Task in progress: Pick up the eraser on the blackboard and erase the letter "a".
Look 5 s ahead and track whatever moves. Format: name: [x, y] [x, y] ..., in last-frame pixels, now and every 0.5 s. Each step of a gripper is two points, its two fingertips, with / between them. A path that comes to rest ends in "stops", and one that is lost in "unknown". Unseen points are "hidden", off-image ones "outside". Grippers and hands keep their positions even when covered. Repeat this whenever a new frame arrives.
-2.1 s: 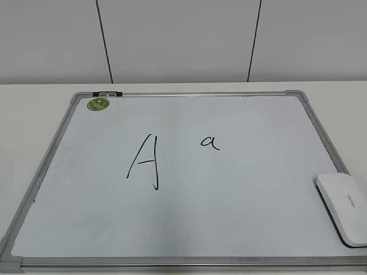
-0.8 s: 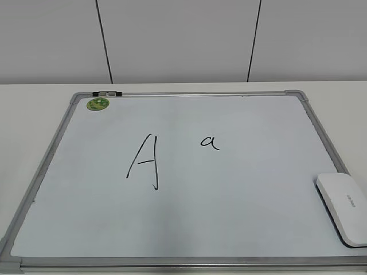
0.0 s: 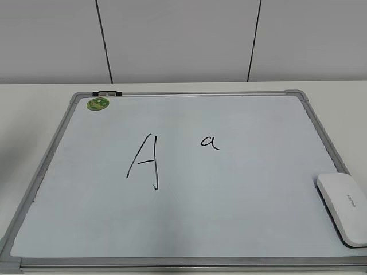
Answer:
robot's left gripper: outside [7, 115]/[21, 114] [23, 124]/[36, 124] [36, 133]/[48, 133] [43, 144]/[55, 143] [45, 146]/[57, 146] [50, 147]/[55, 146] [54, 147]/[56, 147] stops
robot's right gripper: outside outside outside outside outside outside outside outside outside outside [348, 198]/outside

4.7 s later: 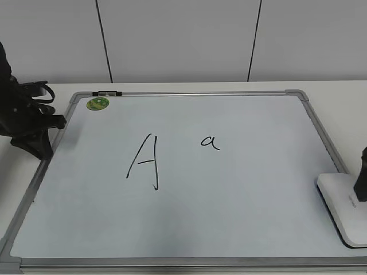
white board eraser: [348, 210] [348, 210] [348, 210] [348, 210] [347, 210] [347, 210] [346, 210] [344, 195] [311, 166] [258, 140] [243, 137]
robot's right gripper: outside [340, 207]/outside [332, 209]/outside [324, 206]/[363, 206] [328, 206]/[361, 205] [329, 206]/[360, 206] [329, 206]/[361, 206] [327, 197]/[359, 198] [301, 156]/[332, 155] [236, 135]/[261, 131] [221, 139]/[244, 136]

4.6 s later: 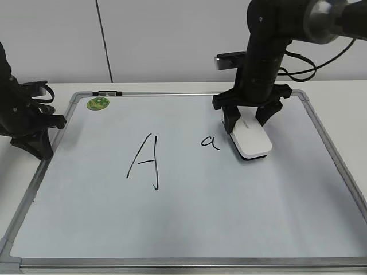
white board eraser: [247, 135] [243, 138] [238, 141] [226, 146] [209, 153] [218, 147] [234, 140] [212, 145] [197, 149] [218, 138] [225, 135]
robot's right gripper: [229, 130]/[253, 126] [221, 140]/[244, 136] [219, 142]/[242, 138] [212, 145]/[235, 141] [190, 153]/[213, 148] [197, 149]/[220, 145] [224, 137]/[247, 137] [202, 138]/[225, 137] [179, 145]/[202, 144] [204, 134]/[226, 135] [210, 130]/[232, 133]

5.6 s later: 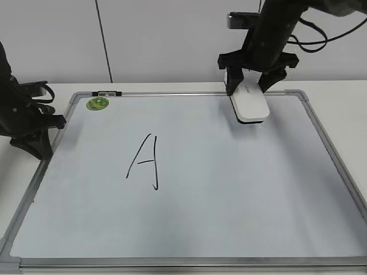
white board eraser: [247, 97] [291, 118] [314, 129] [326, 135] [320, 136] [316, 139] [316, 144] stops
robot's left gripper: [53, 148]/[56, 148] [53, 148]/[56, 148] [53, 148]/[56, 148] [53, 148]/[56, 148] [53, 148]/[56, 148] [53, 148]/[56, 148] [53, 148]/[56, 148] [53, 148]/[56, 148] [53, 148]/[56, 148] [35, 132]/[57, 132] [12, 103]/[39, 103]
robot's right gripper: [229, 94]/[253, 94] [274, 113]/[301, 113] [299, 125]/[327, 126] [309, 129]/[337, 130] [300, 128]/[327, 131] [298, 136]/[324, 138] [300, 136]/[327, 138] [299, 140]/[326, 142] [295, 136]/[328, 137] [298, 111]/[331, 113] [320, 63]/[351, 66]

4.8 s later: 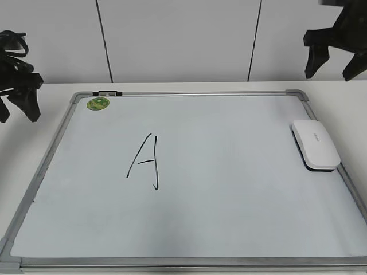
robot's left gripper: [19, 107]/[45, 107] outside/[10, 79] outside outside outside stops
robot's right gripper: [310, 75]/[343, 78] [337, 61]/outside outside outside outside outside stops

